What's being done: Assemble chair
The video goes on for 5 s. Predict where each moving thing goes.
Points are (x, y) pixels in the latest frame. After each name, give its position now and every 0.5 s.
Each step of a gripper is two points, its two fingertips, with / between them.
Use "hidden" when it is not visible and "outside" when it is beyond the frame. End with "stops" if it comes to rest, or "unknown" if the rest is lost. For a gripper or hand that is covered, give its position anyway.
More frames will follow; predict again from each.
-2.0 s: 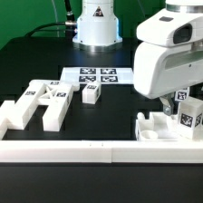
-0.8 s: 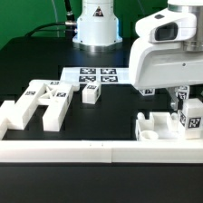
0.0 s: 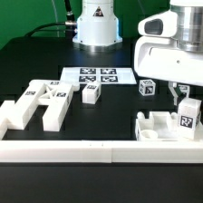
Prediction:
gripper: (184, 106)/(201, 109) (181, 105)/outside (173, 107)/outside (174, 110)/outside (177, 113)/outside (183, 110)/(196, 106) (182, 110)/(198, 107) (182, 108)/(200, 109) (184, 107)/(201, 110) (177, 105)/outside (172, 108)/outside

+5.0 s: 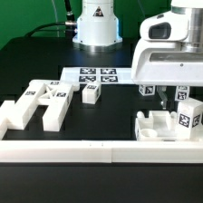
gripper: (172, 108)/outside (172, 111)/outside (173, 114)/(201, 105) (180, 111)/(195, 107) (181, 110)/(197, 108) (181, 108)/(199, 110) (184, 107)/(200, 111) (179, 105)/outside (172, 107)/outside (171, 111)/outside (171, 114)/(200, 106)

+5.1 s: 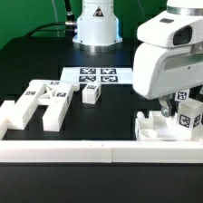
white chair leg: (190, 119) (189, 120) (189, 121) (180, 120) (169, 119) (170, 120) stops
white chair seat: (166, 128) (166, 129) (166, 129) (160, 128) (151, 126) stops
gripper: (172, 114)/(199, 106) (179, 112)/(193, 108) (179, 111)/(196, 110) (176, 109)/(193, 111) (164, 107)/(184, 113) (163, 94)/(201, 102) (146, 78)/(184, 84) (142, 79)/(180, 83) (97, 71)/(131, 74) (90, 73)/(124, 76) (78, 76)/(109, 80)

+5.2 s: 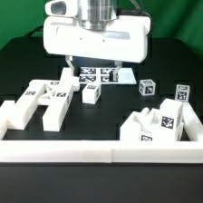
gripper: (78, 77)/(109, 80) (72, 74)/(102, 77) (72, 73)/(101, 76) (70, 77)/(99, 78) (70, 77)/(99, 77) (74, 82)/(103, 82) (75, 88)/(103, 89) (75, 88)/(103, 89) (77, 89)/(105, 89) (80, 92)/(108, 92) (81, 94)/(104, 95)

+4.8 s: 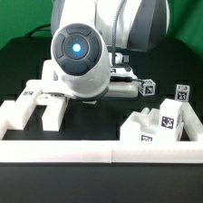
white chair leg: (92, 93) (93, 93) (92, 92) (92, 82) (91, 83) (96, 75) (93, 82) (102, 78) (104, 80) (108, 84) (116, 88)
gripper: (79, 94)/(106, 95) (86, 94)/(99, 95) (86, 94)/(98, 94) (86, 75)/(99, 75) (85, 82)/(98, 82) (88, 75)/(103, 75) (85, 79)/(100, 80) (95, 73)/(111, 73) (96, 75)/(112, 75) (98, 76)/(115, 76) (112, 81)/(129, 81)

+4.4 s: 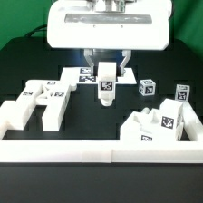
white chair leg: (107, 83) (114, 87) (122, 92) (129, 95) (135, 101) (134, 105) (136, 106) (136, 107) (135, 109) (135, 111) (134, 112)
gripper: (98, 76)/(115, 76) (107, 79)/(124, 79) (111, 81)/(128, 82) (120, 86)/(137, 87) (126, 92)/(143, 92) (125, 96)/(142, 96) (126, 97)/(143, 97) (128, 97)/(145, 98) (126, 101)/(143, 101) (127, 103)/(144, 104) (128, 104)/(145, 105)

